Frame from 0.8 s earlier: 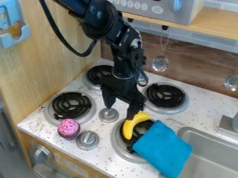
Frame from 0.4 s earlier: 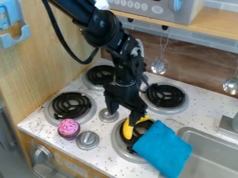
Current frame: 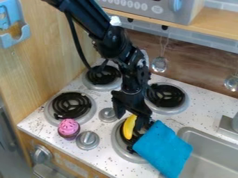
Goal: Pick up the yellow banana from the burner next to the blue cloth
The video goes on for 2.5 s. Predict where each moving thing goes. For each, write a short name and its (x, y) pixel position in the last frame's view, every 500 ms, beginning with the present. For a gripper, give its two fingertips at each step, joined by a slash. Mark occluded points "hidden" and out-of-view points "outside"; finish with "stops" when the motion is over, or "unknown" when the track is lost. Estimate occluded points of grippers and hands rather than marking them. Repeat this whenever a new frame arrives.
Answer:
yellow banana: (134, 123) (135, 124) (133, 125) (126, 124) (128, 110) (126, 104)
black robot gripper: (119, 119)/(138, 130) (124, 127)/(138, 135) (124, 131)/(135, 136) (118, 126)/(127, 131) (120, 111)/(129, 115) (118, 105)/(128, 109)

